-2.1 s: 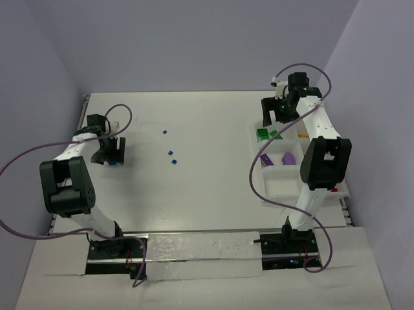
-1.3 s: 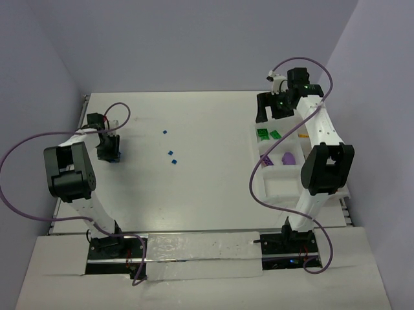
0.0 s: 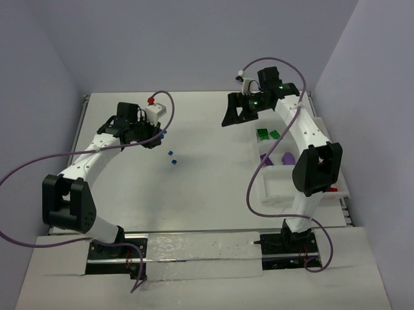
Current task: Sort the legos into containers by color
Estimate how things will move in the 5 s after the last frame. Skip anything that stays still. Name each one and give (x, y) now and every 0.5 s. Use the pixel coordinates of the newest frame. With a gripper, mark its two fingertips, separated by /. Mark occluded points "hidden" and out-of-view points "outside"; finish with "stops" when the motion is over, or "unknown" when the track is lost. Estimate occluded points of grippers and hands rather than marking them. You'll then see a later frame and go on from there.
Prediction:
large rounded blue lego: (159, 136) (174, 135) (189, 134) (192, 134) hidden hidden hidden hidden hidden hidden (289, 185)
robot's left gripper: (158, 141)/(160, 142) (186, 141)/(188, 142) (192, 140)/(193, 141) (191, 139)/(193, 140) (191, 138)/(193, 140) (190, 134)/(200, 145) (179, 131)/(193, 145) (164, 134)/(180, 145) (161, 133)/(178, 143) (159, 133)/(176, 142) (144, 133)/(162, 138)
robot's right gripper: (222, 125)/(235, 122) (193, 128)/(203, 127) (188, 128)/(197, 131) (189, 130)/(195, 133) (189, 132)/(193, 134) (190, 134)/(194, 135) (210, 133)/(214, 134) (253, 157)/(258, 153) (282, 178)/(289, 174) (284, 182)/(297, 174) (258, 158)/(270, 147)

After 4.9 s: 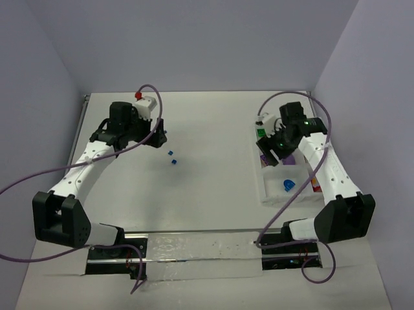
small square blue lego: (174, 162) (174, 162) hidden hidden hidden hidden hidden hidden (281, 187) stops
robot's left gripper: (148, 133)/(166, 139) (121, 136)/(140, 135) (113, 139)/(132, 136) (112, 140)/(131, 137) (112, 141)/(131, 138) (113, 140)/(132, 138) (130, 137)/(148, 139) (138, 132)/(156, 135) (138, 132)/(156, 135) (132, 133)/(149, 133) (120, 133)/(138, 131)
robot's right gripper: (269, 164)/(281, 153) (198, 163)/(205, 154) (175, 167)/(181, 157) (171, 169)/(177, 159) (172, 164)/(174, 161) (187, 160)/(188, 158) (251, 147)/(253, 145) (277, 177)/(280, 176) (276, 181)/(286, 175) (220, 151)/(227, 145) (170, 160)/(176, 153)

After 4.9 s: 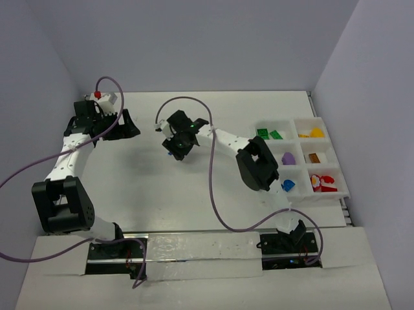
small square blue lego: (170, 153) hidden hidden hidden hidden hidden hidden hidden (267, 191) stops
robot's left gripper: (122, 134)/(139, 132) (118, 133)/(135, 131) (119, 135)/(136, 132) (119, 133)/(136, 130) (119, 134)/(136, 131) (121, 133)/(138, 130) (147, 130)/(163, 133) (158, 125)/(174, 129) (156, 126)/(173, 130) (155, 128)/(166, 132) (161, 130)/(167, 134)
robot's right gripper: (177, 159)/(182, 152) (166, 162)/(172, 154) (169, 157)/(175, 151) (168, 155)/(171, 152) (168, 154)/(170, 152) (176, 158)/(178, 155) (245, 142)/(247, 140) (281, 176)/(284, 174) (281, 182)/(290, 176) (271, 166)/(289, 156) (267, 158)/(285, 150)

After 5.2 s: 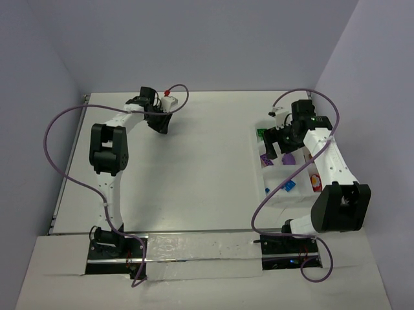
tiny blue lego: hidden hidden (182, 127) (188, 121) (187, 118) hidden hidden hidden hidden hidden (276, 193)
robot's left gripper: (163, 130)/(167, 133) (165, 132)/(166, 133) (178, 131)/(178, 131) (187, 118)/(187, 118) (187, 115)/(187, 114) (187, 116)/(187, 116) (187, 117)/(187, 116) (179, 122)/(182, 112) (163, 114)/(178, 118) (158, 120)/(174, 124) (157, 124)/(173, 128)
robot's right gripper: (267, 158)/(285, 150) (265, 156)/(283, 148) (239, 144)/(255, 134) (202, 121)/(215, 108) (186, 126)/(196, 113) (183, 123)/(189, 114) (185, 120)/(187, 117) (195, 132)/(197, 129) (272, 168)/(275, 166) (282, 182)/(287, 179) (278, 174)/(289, 168)

